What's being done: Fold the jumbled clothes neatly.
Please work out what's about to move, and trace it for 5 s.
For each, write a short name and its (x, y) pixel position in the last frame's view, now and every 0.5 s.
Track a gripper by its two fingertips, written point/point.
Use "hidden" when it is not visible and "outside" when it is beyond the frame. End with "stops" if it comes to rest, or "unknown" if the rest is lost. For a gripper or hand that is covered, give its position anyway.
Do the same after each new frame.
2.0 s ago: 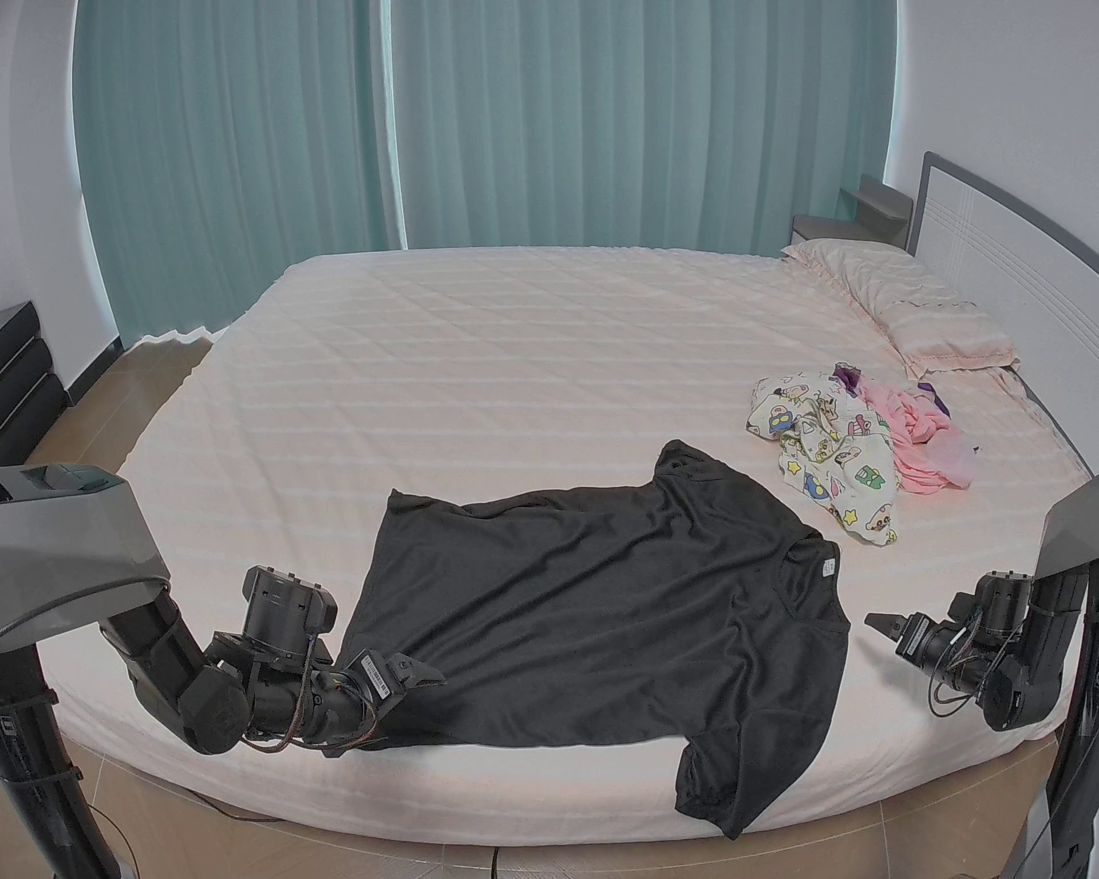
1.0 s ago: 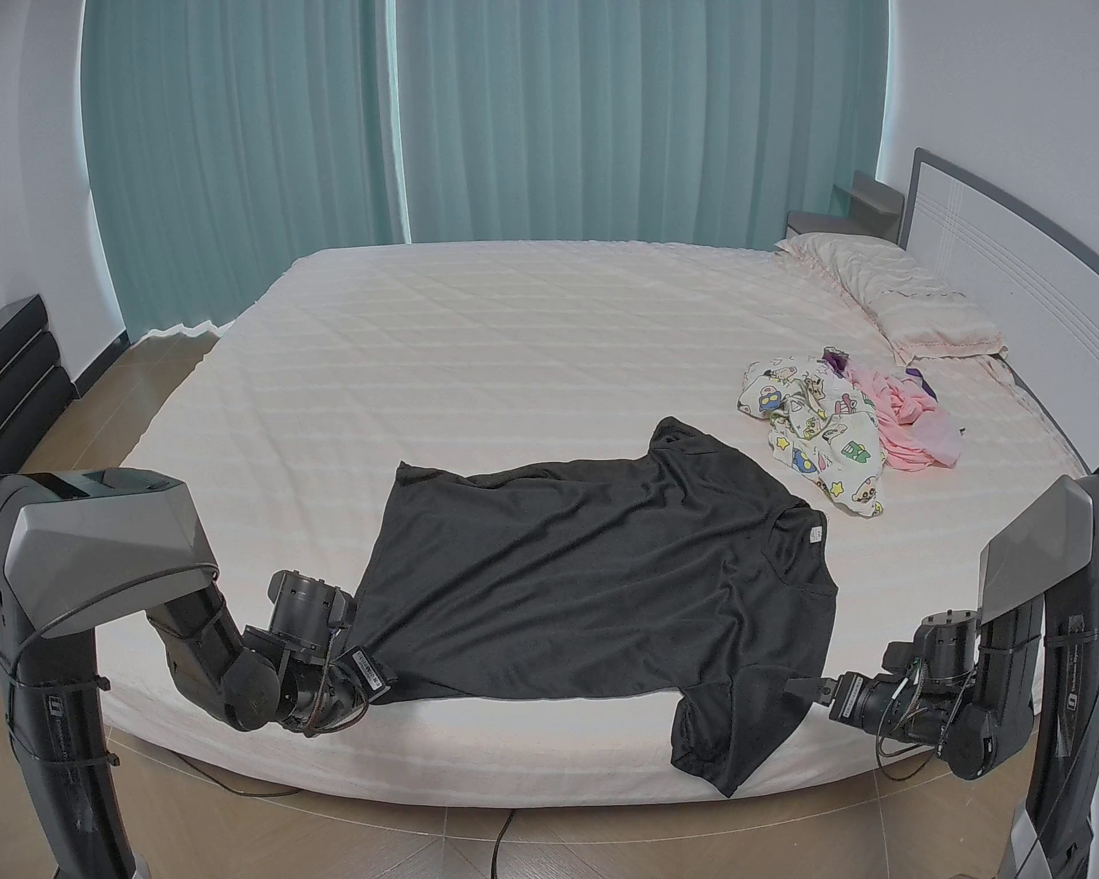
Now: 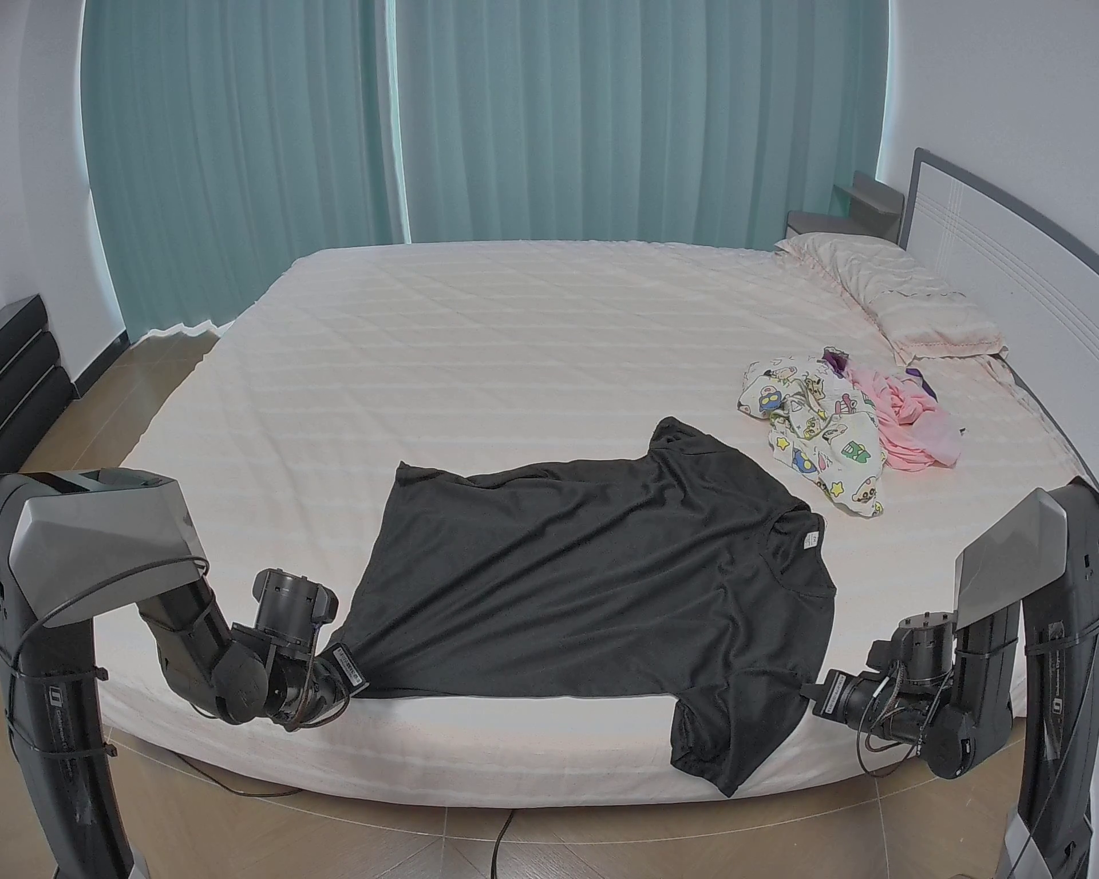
black T-shirt: (608, 585) (611, 587) (610, 587) (610, 587) (610, 587) (610, 587) (609, 596) (609, 619) (608, 642) (609, 677) (610, 699)
robot's left gripper: (339, 689)/(343, 687) (334, 687)/(338, 684) (335, 688)/(338, 685) (337, 689)/(340, 687) (340, 693)/(345, 690) (308, 690)/(371, 649) (307, 663)/(369, 618) (309, 664)/(370, 619) (310, 665)/(372, 621) (311, 669)/(372, 625) (320, 651)/(378, 603)
robot's right gripper: (806, 687)/(808, 688) (858, 662)/(861, 664) (836, 637)/(872, 655) (821, 654)/(864, 679) (816, 663)/(857, 692) (822, 671)/(863, 702) (835, 671)/(875, 703) stops

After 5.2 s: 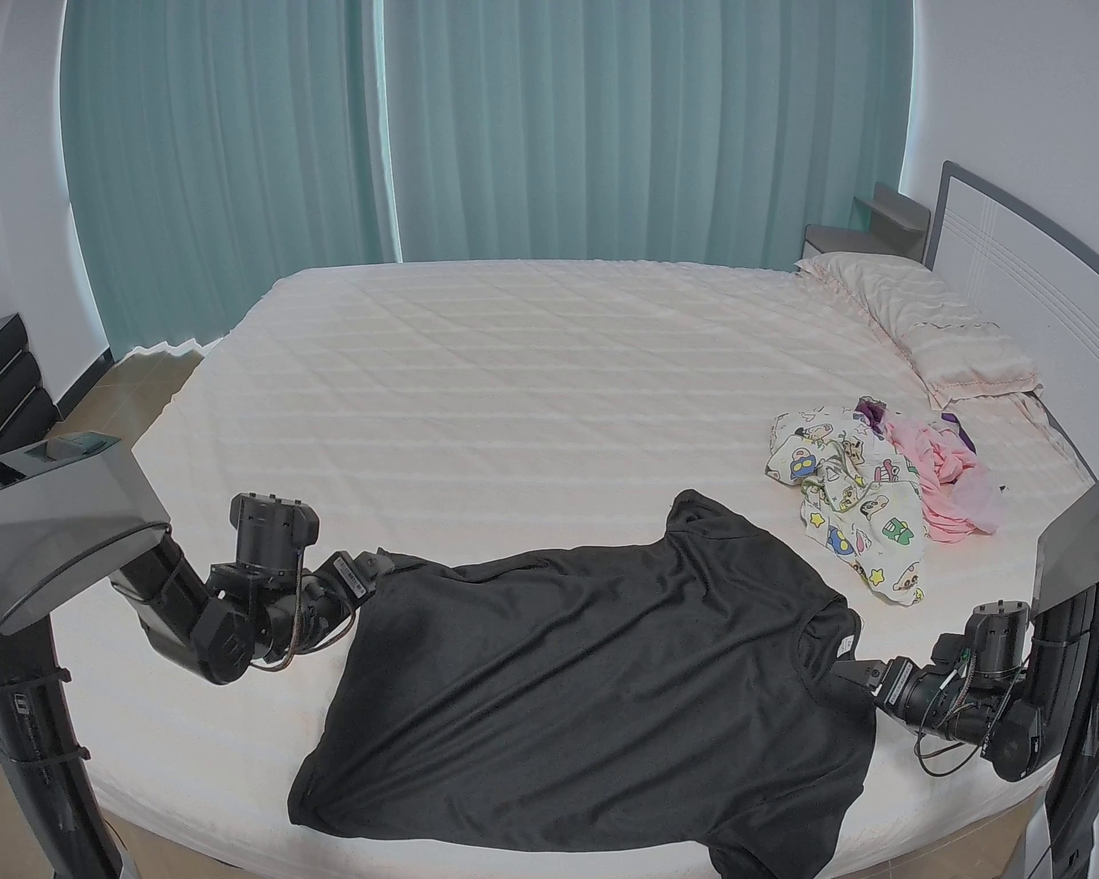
black T-shirt: (610, 702) (610, 702) (610, 702) (604, 699) (593, 692) (588, 691) (589, 694) (589, 694) (590, 693) stops
robot's left gripper: (333, 614)/(389, 564) (363, 565)/(420, 525) (357, 568)/(402, 544) (363, 546)/(366, 544) (339, 510)/(342, 508) (326, 512)/(330, 510) (308, 546)/(361, 511) (317, 562)/(372, 525) (317, 552)/(371, 515) (327, 546)/(379, 511) (344, 546)/(396, 511)
robot's right gripper: (836, 667)/(876, 699) (836, 667)/(876, 699) (836, 668)/(876, 700) (836, 668)/(876, 700) (835, 668)/(875, 700) (835, 614)/(873, 647) (778, 514)/(819, 547) (744, 526)/(792, 547) (759, 544)/(769, 548) (789, 530)/(792, 531) (789, 532)/(792, 533)

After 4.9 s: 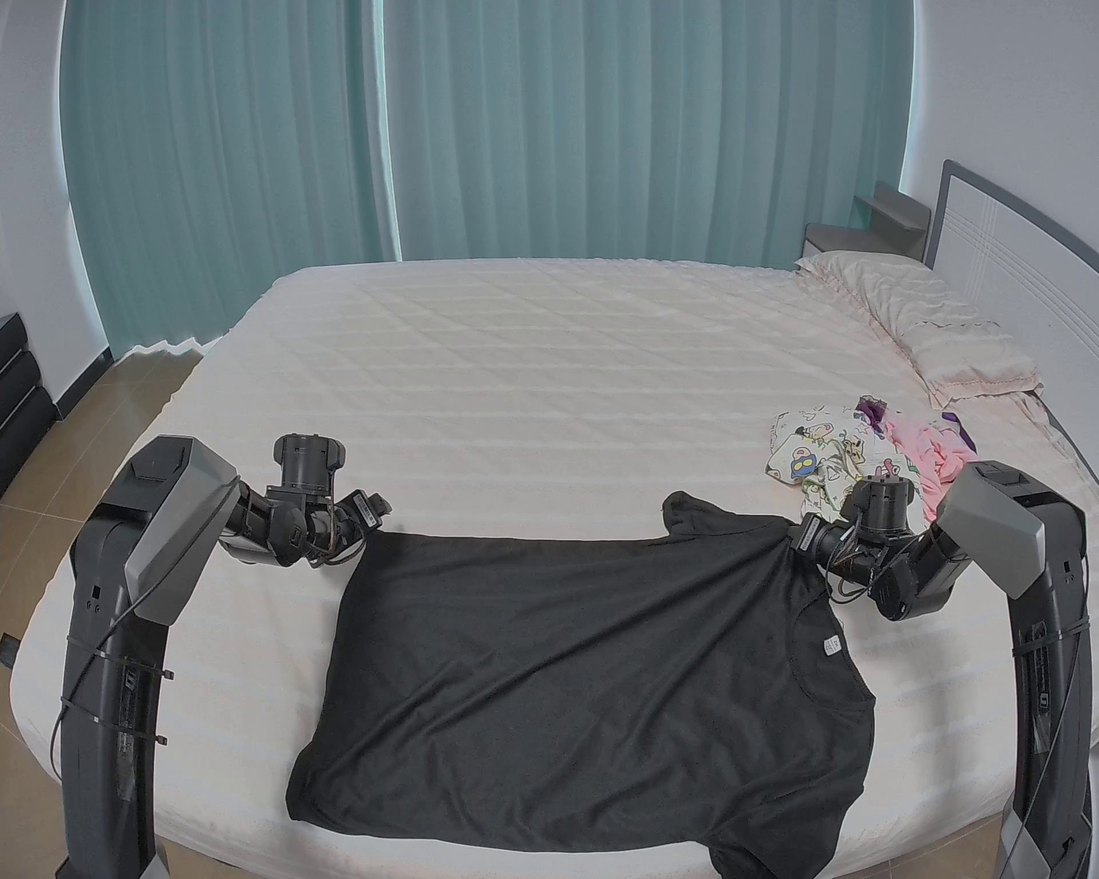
black T-shirt: (598, 690) (596, 690) (595, 686) (594, 681) (592, 677) (591, 679) (591, 680) (591, 678) (589, 628) (589, 606) (589, 603)
robot's left gripper: (337, 546)/(390, 511) (375, 539)/(394, 527) (365, 518)/(368, 516) (351, 513)/(354, 511) (349, 516)/(352, 514) (323, 536)/(374, 500) (297, 566)/(348, 524) (288, 683)/(339, 631) (288, 726)/(337, 670) (315, 717)/(369, 668) (329, 725)/(385, 680)
robot's right gripper: (792, 531)/(795, 532) (785, 532)/(788, 534) (790, 517)/(793, 519) (790, 511)/(793, 512) (790, 508)/(793, 510) (773, 501)/(819, 526) (811, 506)/(855, 541) (844, 589)/(883, 636) (846, 631)/(882, 679) (836, 640)/(874, 687) (835, 638)/(872, 685)

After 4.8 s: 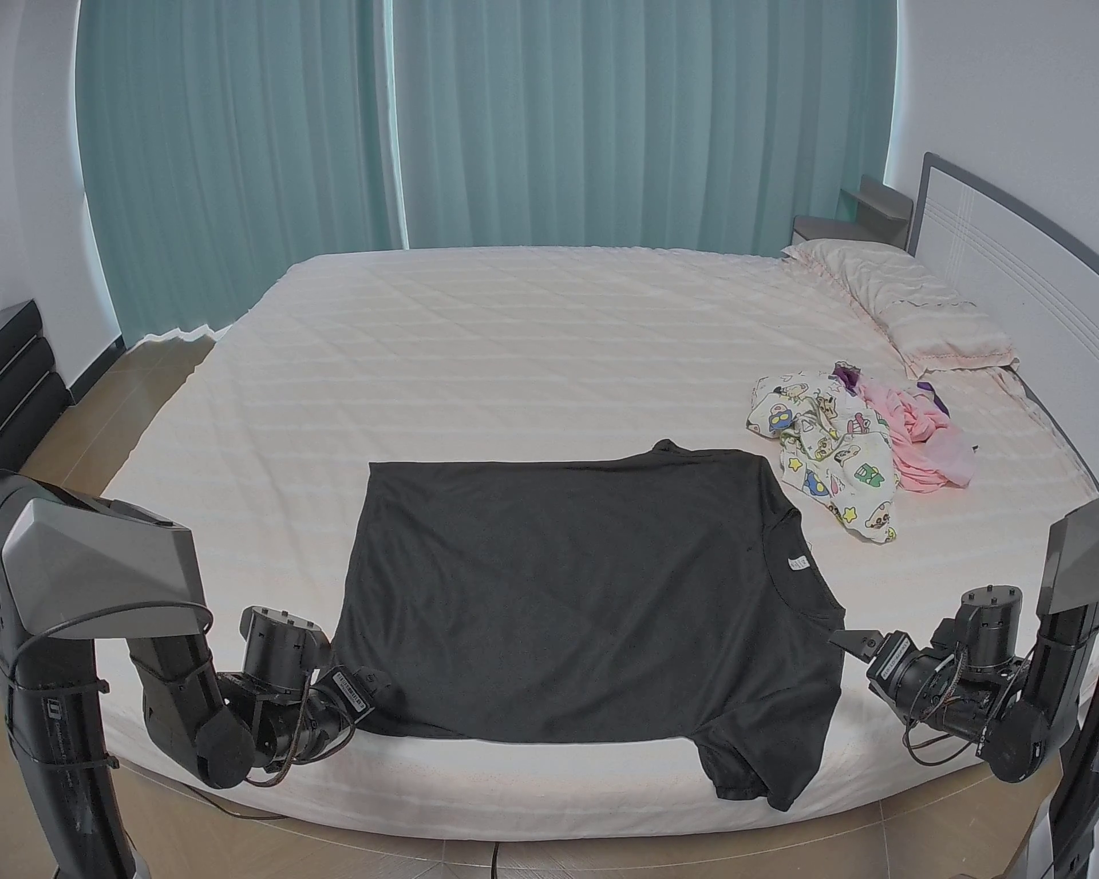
robot's left gripper: (328, 726)/(385, 681) (342, 706)/(355, 696) (333, 706)/(335, 703) stops
robot's right gripper: (835, 637)/(872, 683) (820, 662)/(862, 703) (794, 709)/(843, 735) (805, 684)/(817, 690) (809, 637)/(812, 638) (808, 609)/(851, 631) (818, 626)/(856, 658) (740, 688)/(789, 719) (714, 739)/(772, 759) (749, 734)/(803, 759) (778, 727)/(828, 757)

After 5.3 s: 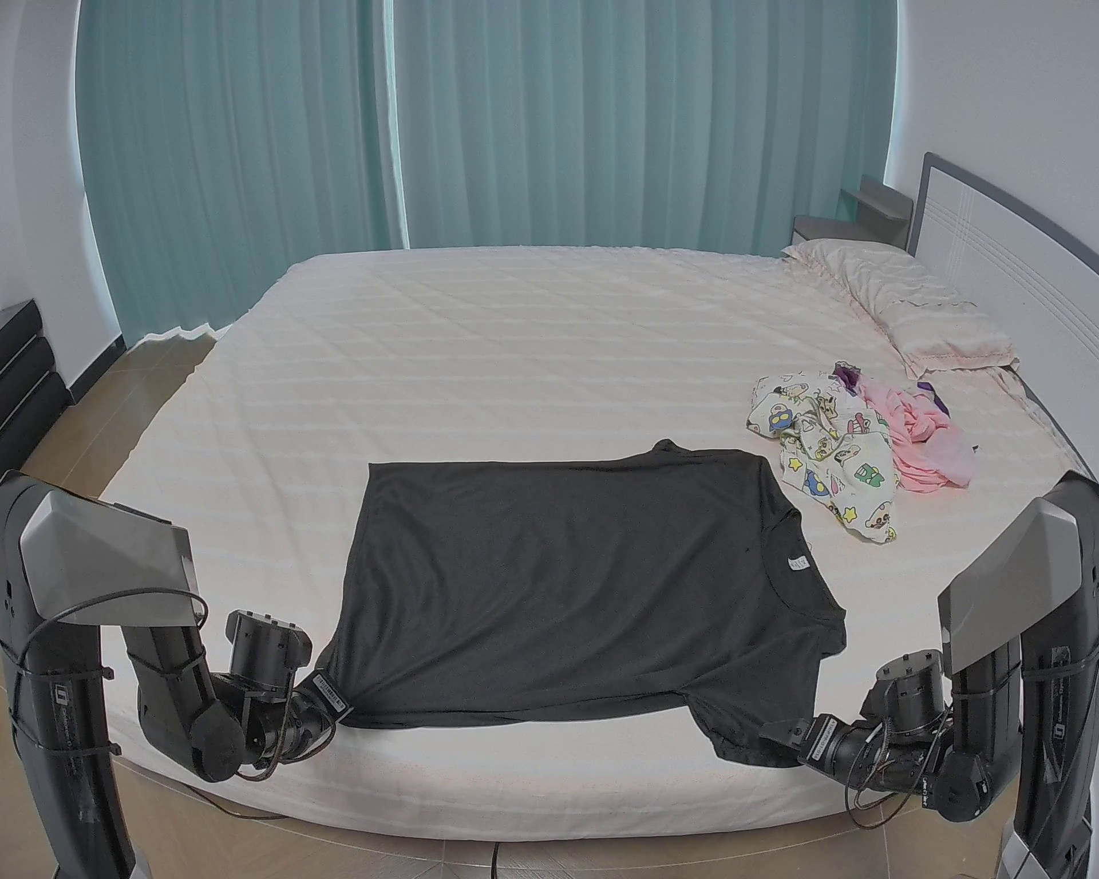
black T-shirt: (589, 592) (589, 592) (589, 602) (588, 614) (587, 627) (586, 640) (584, 638) (581, 634) (579, 629) (578, 620) (576, 618)
robot's left gripper: (331, 710)/(334, 707) (331, 709)/(334, 707) (323, 704)/(326, 702) (308, 738)/(311, 736) (316, 750)/(320, 749) (310, 770)/(314, 769) (309, 817)/(313, 817) (318, 779)/(322, 778) (317, 711)/(321, 710) (309, 674)/(313, 672) (292, 708)/(296, 707)
robot's right gripper: (767, 730)/(818, 758) (799, 750)/(802, 751) (829, 765)/(832, 766) (846, 792)/(850, 792) (850, 803)/(853, 803) (858, 816)/(862, 816) (867, 828)/(871, 827) (863, 772)/(867, 772) (857, 676)/(860, 676) (848, 611)/(851, 612) (861, 627)/(865, 628)

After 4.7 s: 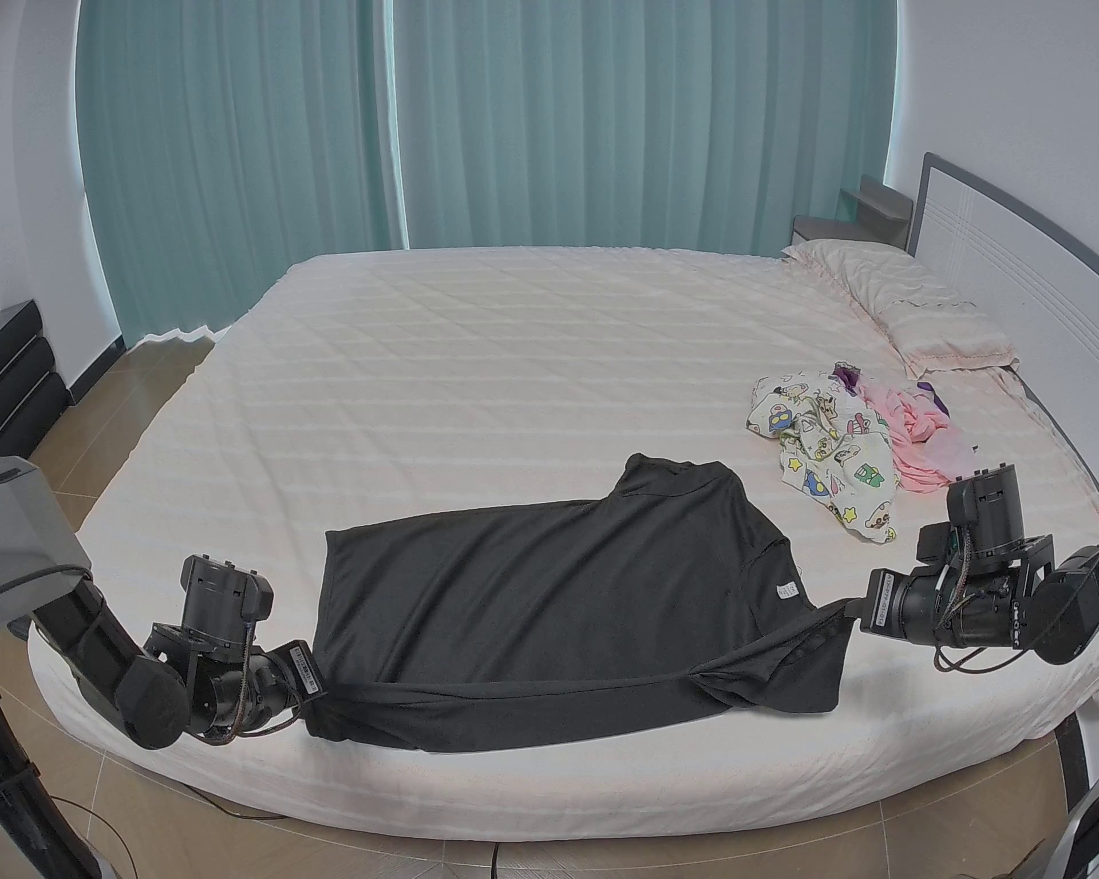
robot's left gripper: (302, 681)/(307, 679) (293, 712)/(298, 711) (308, 670)/(312, 668) (320, 645)/(325, 643) (329, 634)/(333, 633) (332, 627)/(338, 624) (284, 637)/(349, 602) (270, 695)/(334, 656) (277, 722)/(337, 682) (285, 721)/(343, 679) (283, 705)/(338, 658)
robot's right gripper: (849, 608)/(852, 609) (869, 631)/(873, 631) (852, 600)/(856, 601) (828, 590)/(832, 591) (803, 572)/(807, 573) (786, 565)/(790, 567) (788, 565)/(792, 566) (804, 592)/(807, 593) (793, 645)/(858, 666) (787, 646)/(843, 679) (794, 660)/(847, 694)

